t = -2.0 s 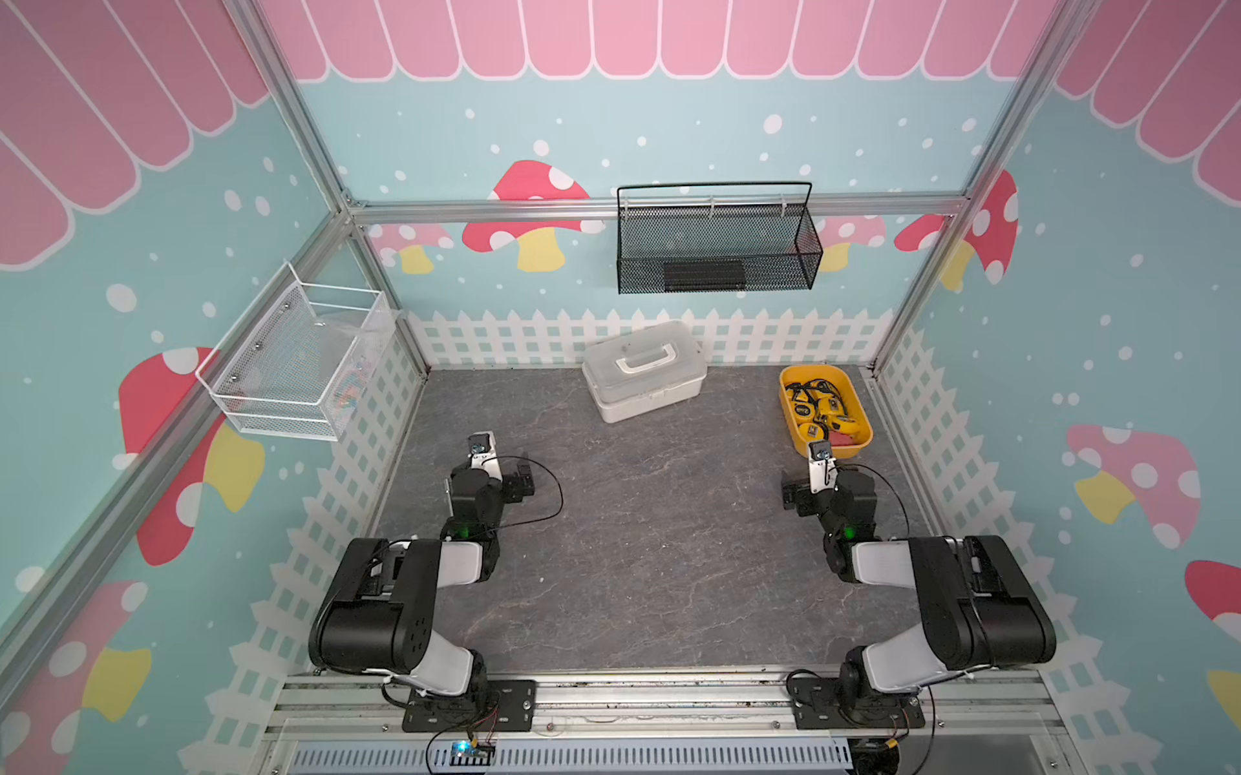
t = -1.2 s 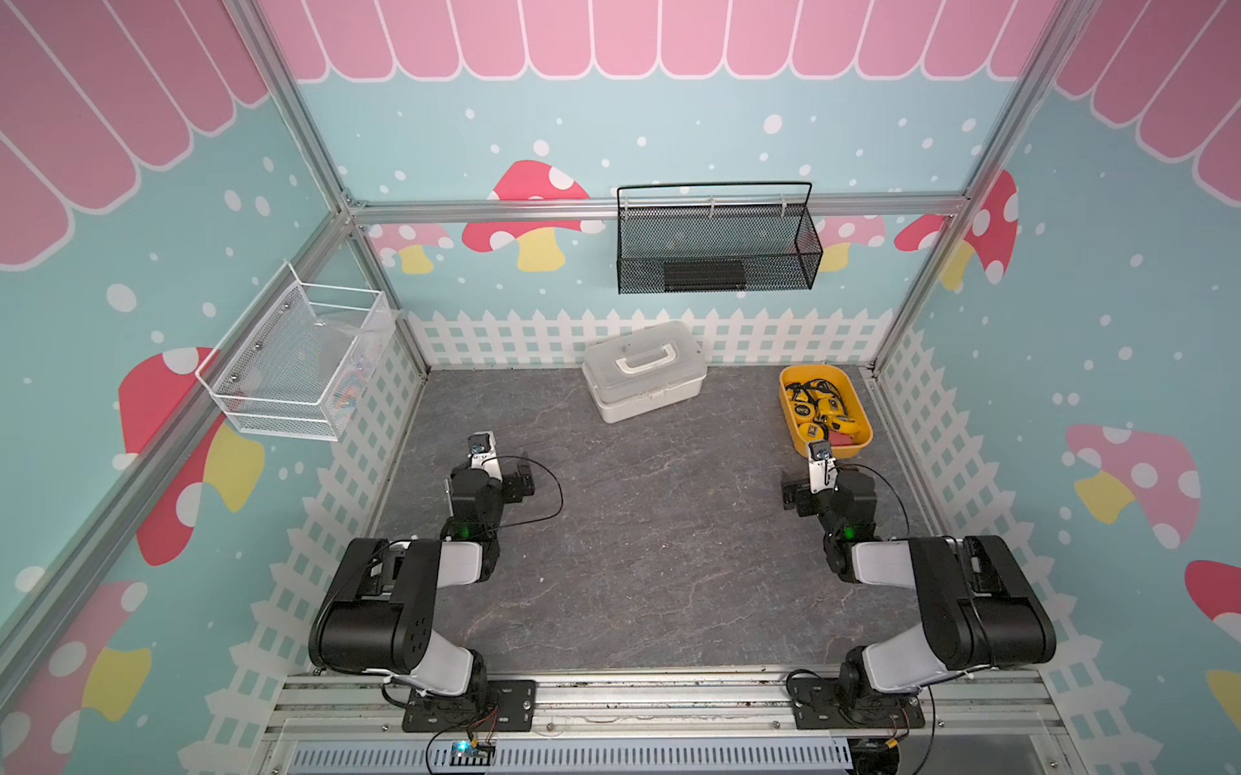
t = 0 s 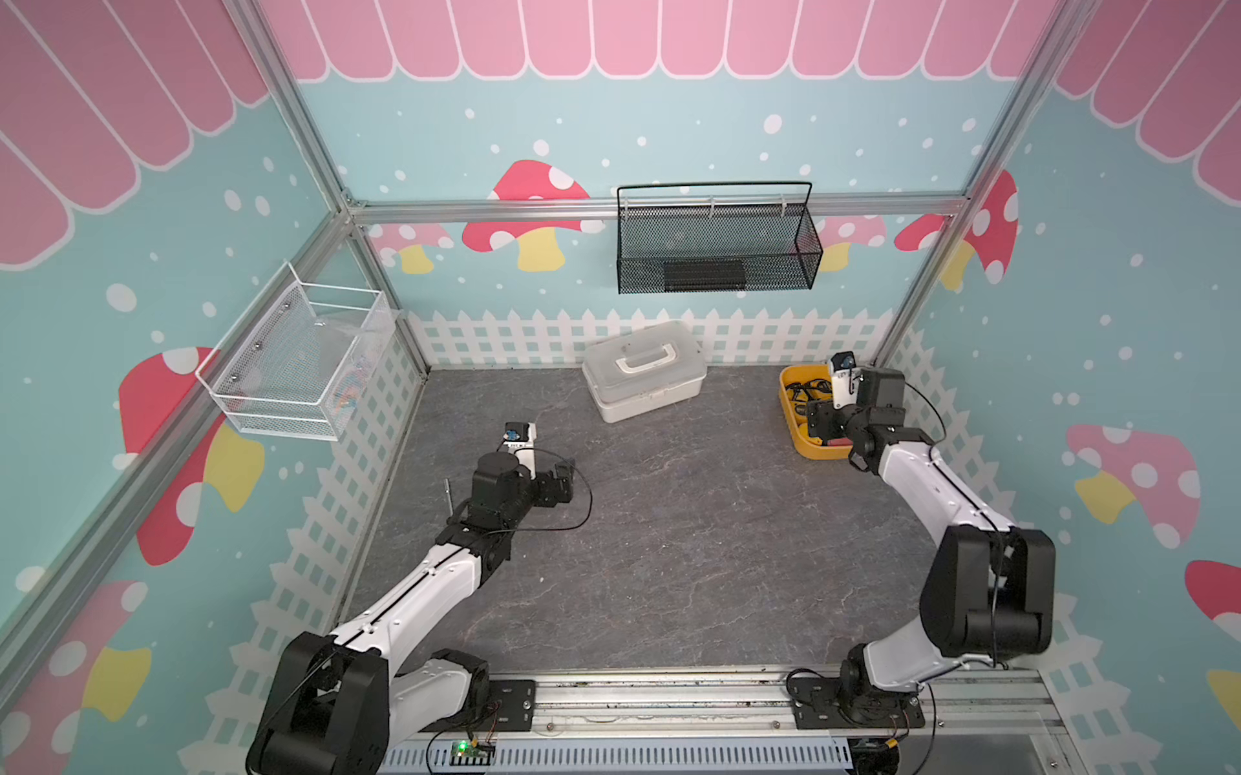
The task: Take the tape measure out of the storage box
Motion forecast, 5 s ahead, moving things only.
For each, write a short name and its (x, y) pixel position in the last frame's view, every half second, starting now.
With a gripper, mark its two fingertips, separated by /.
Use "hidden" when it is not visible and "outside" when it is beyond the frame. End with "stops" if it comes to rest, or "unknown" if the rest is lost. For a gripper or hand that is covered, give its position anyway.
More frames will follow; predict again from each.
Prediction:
yellow storage box: (824, 411) (816, 415) (804, 424) (750, 461) (708, 495) (690, 518) stops
round yellow tape measure: (803, 409) hidden hidden hidden hidden hidden hidden (667, 517) stops
robot's left gripper: (527, 461)/(572, 463) (546, 484)/(589, 485) (551, 489)/(594, 489) (546, 492)/(589, 487) (536, 495)/(581, 487) (529, 498)/(574, 488) (531, 502)/(575, 492) (538, 502)/(582, 493) (543, 501)/(586, 493) (524, 495)/(567, 482) (525, 498)/(567, 484)
robot's right gripper: (807, 410)/(847, 405) (775, 440)/(805, 436) (739, 456)/(763, 448) (689, 507)/(710, 495) (640, 558)/(661, 541) (654, 596)/(673, 575) (657, 547)/(681, 527) (667, 520)/(688, 502) (658, 526)/(674, 504) stops

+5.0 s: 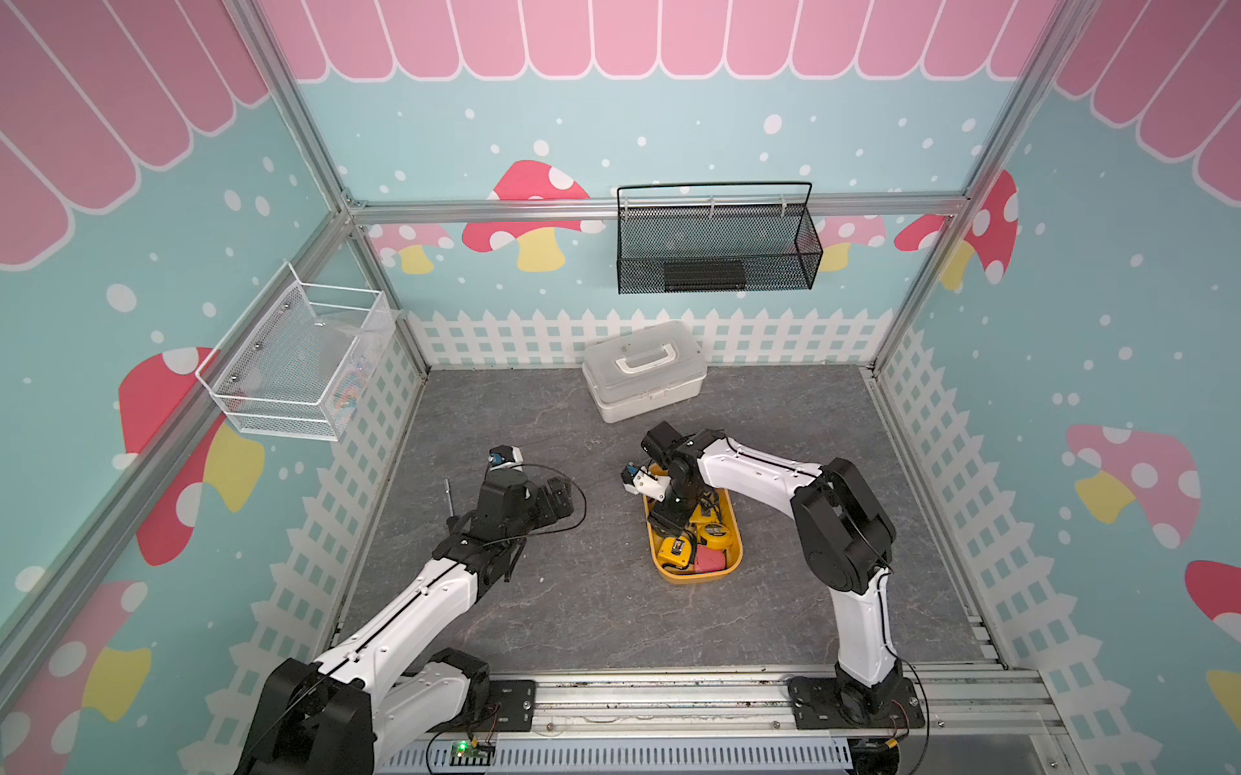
round yellow tape measure: (667, 517) (667, 517) (667, 517) (669, 521) (669, 518) (676, 505) (709, 483) (743, 461) (762, 482) (774, 494) (778, 504)
robot's left gripper: (525, 498)/(567, 484) (525, 503)/(567, 488) (525, 505)/(567, 490) (523, 508)/(566, 493) (523, 506)/(565, 492) (524, 507)/(566, 493) (526, 509)/(567, 494) (530, 510)/(571, 494) (539, 512)/(579, 499) (565, 505)/(605, 498) (600, 503)/(640, 502)
robot's right gripper: (661, 534)/(675, 510) (661, 534)/(674, 511) (661, 534)/(674, 511) (666, 537)/(678, 513) (665, 533)/(676, 512) (661, 505)/(674, 484) (684, 462)/(701, 442) (735, 463)/(755, 448) (765, 489)/(787, 480) (764, 497)/(787, 490) (763, 508)/(787, 502)

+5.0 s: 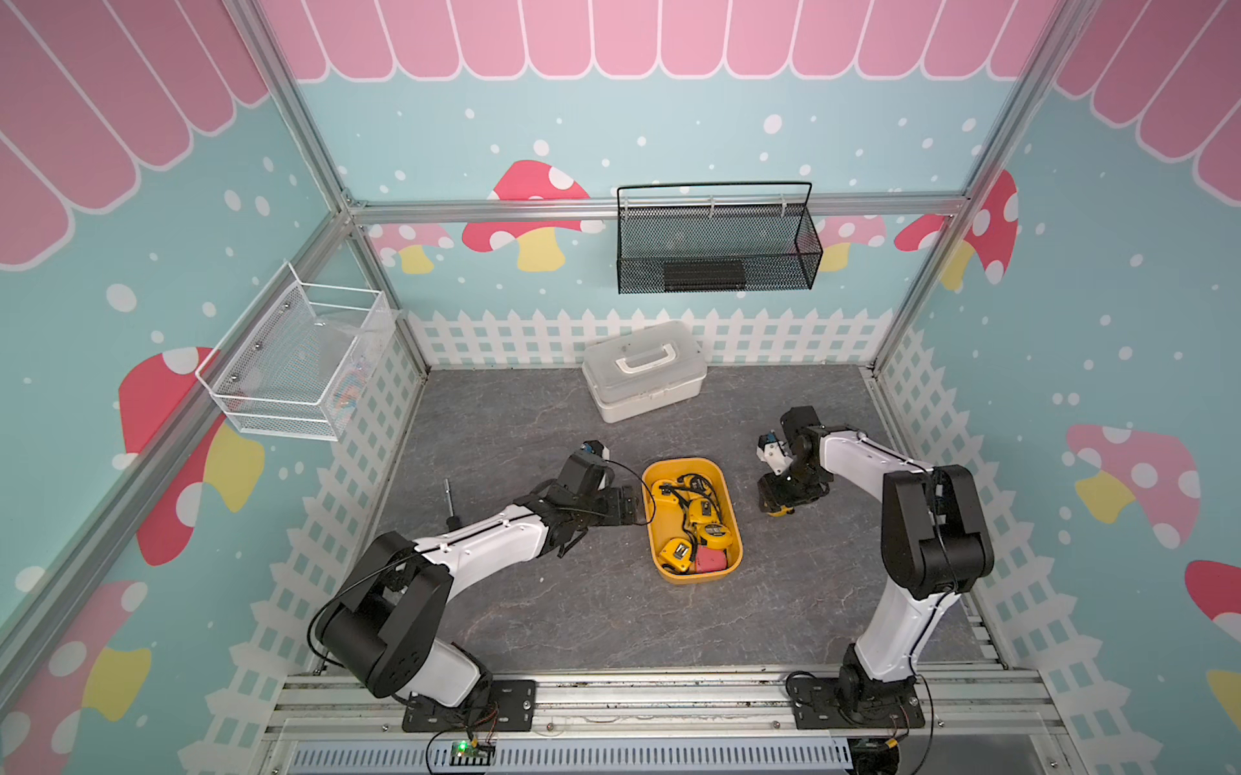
yellow storage box: (690, 519) (690, 519) (690, 519) (688, 521) (678, 521) (663, 521) stops
yellow and black tape measure: (714, 537) (714, 537) (714, 537) (711, 538) (702, 539) (686, 541) (686, 541) (686, 541) (686, 541) hidden hidden
robot's left gripper: (600, 503)/(640, 502) (619, 507)/(659, 509) (627, 510)/(660, 515) (619, 506)/(652, 513) (611, 501)/(643, 511) (598, 493)/(632, 504) (645, 506)/(679, 521) (664, 527)/(696, 545) (670, 529)/(694, 558) (682, 531)/(694, 562) (686, 532)/(692, 548)

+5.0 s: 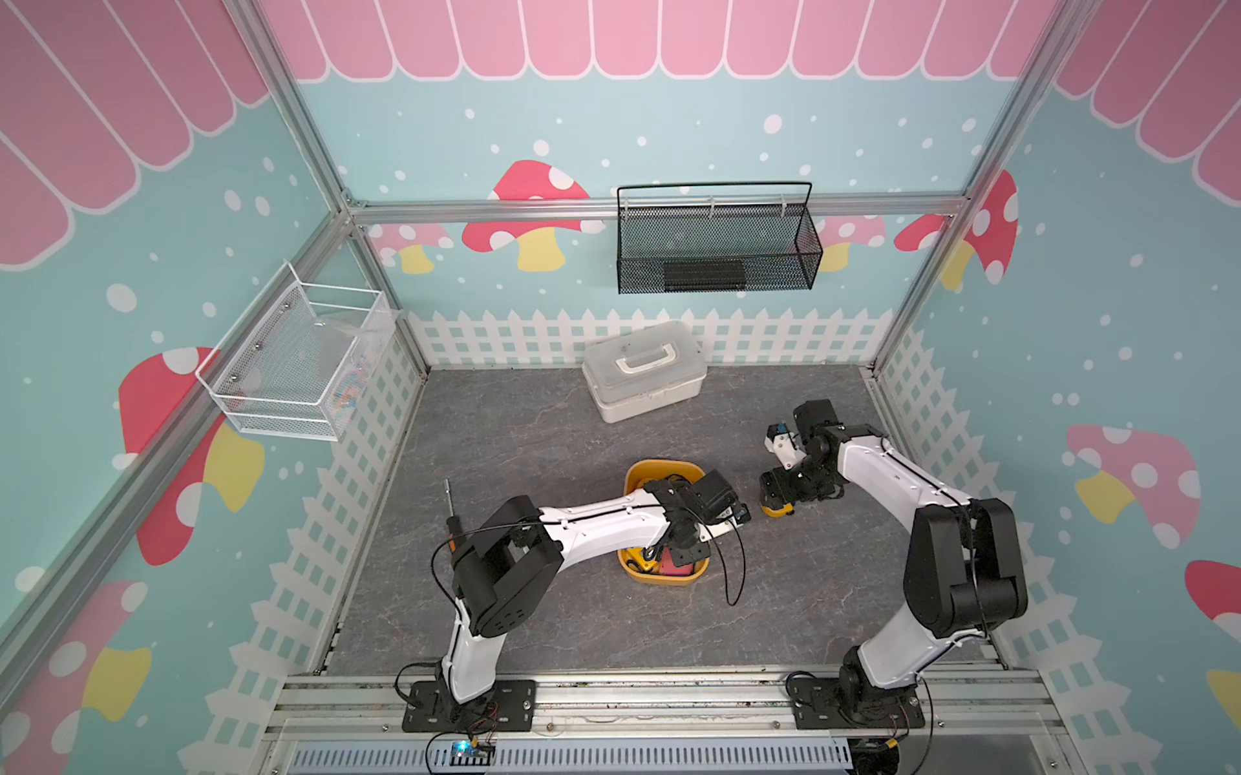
robot's left gripper: (686, 532)/(692, 548) (686, 530)/(691, 543) (683, 523)/(688, 535) (667, 513)/(675, 522) (663, 504)/(671, 512) (646, 481)/(655, 487) (587, 453)/(598, 457) (548, 457)/(559, 460) (535, 476)/(546, 479) stops

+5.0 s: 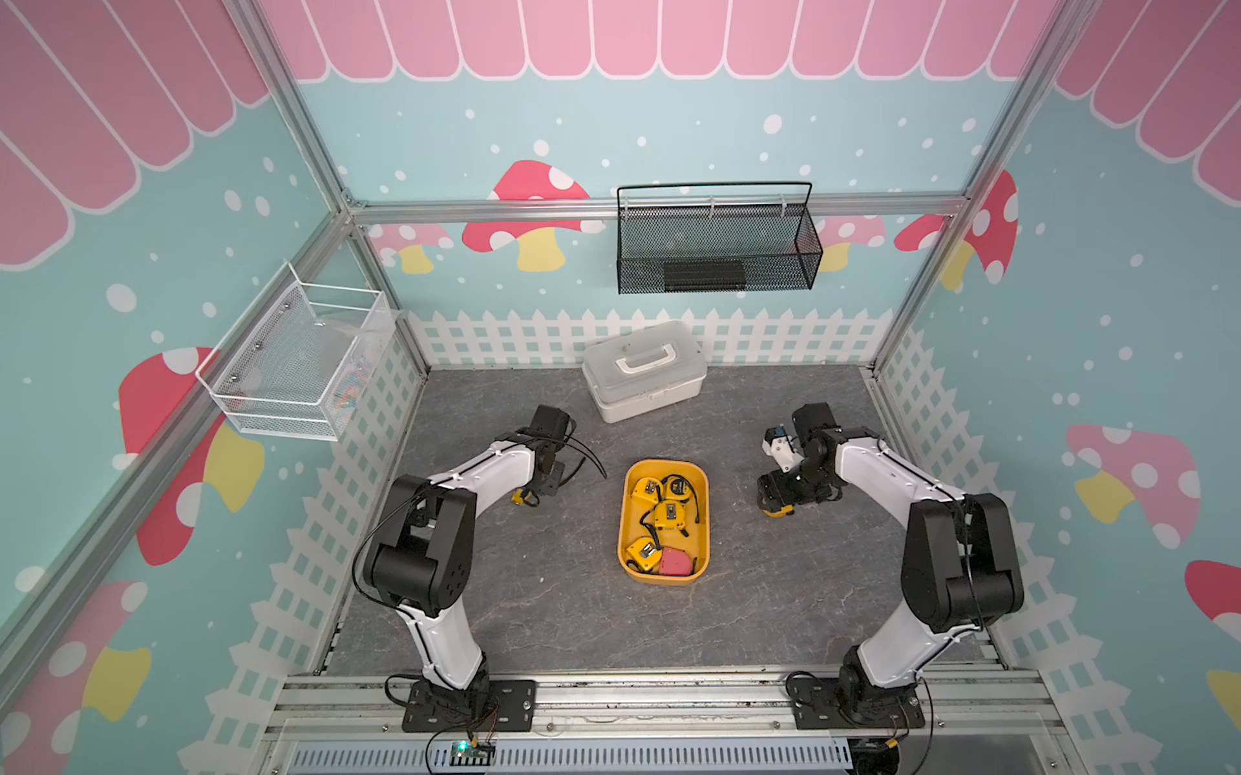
robot's left gripper: (527, 477)/(538, 481) (532, 480)/(549, 486) (531, 483)/(556, 491) (532, 470)/(561, 477) (539, 479)/(569, 483) (525, 492)/(558, 490) stops
robot's right gripper: (760, 505)/(795, 496) (761, 505)/(795, 496) (761, 505)/(795, 496) (752, 503)/(787, 493) (694, 498)/(723, 475) (671, 519)/(690, 486) (658, 531)/(671, 497) (665, 539)/(677, 507) stops

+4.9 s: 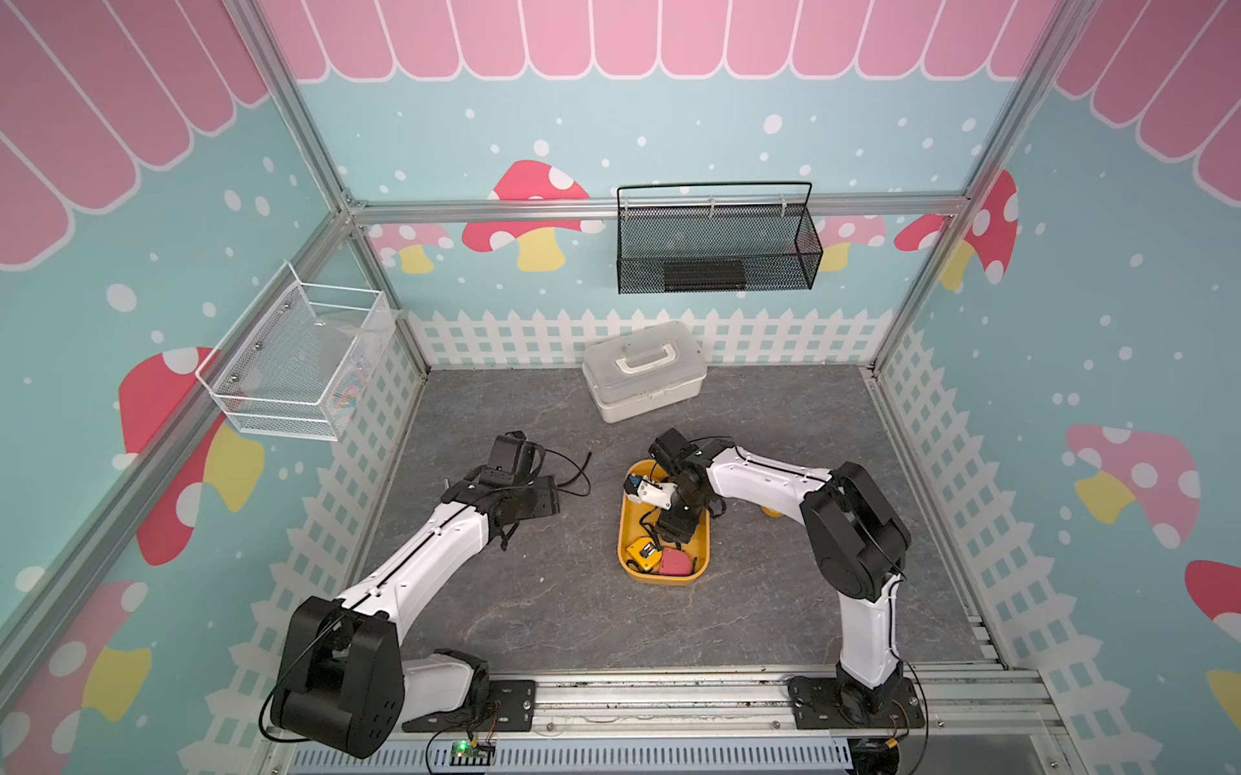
yellow tape measure with black strap: (669, 515) (669, 515) (672, 505) (696, 472) (728, 480) (761, 499) (794, 517) (810, 523) (821, 526) stops
robot's right gripper: (666, 539)/(677, 512) (667, 537)/(677, 513) (672, 517)/(683, 492) (693, 488)/(708, 464) (736, 470)/(756, 450) (757, 496)/(780, 481) (781, 523)/(807, 513) (801, 522)/(828, 515) (813, 525)/(841, 520) stops

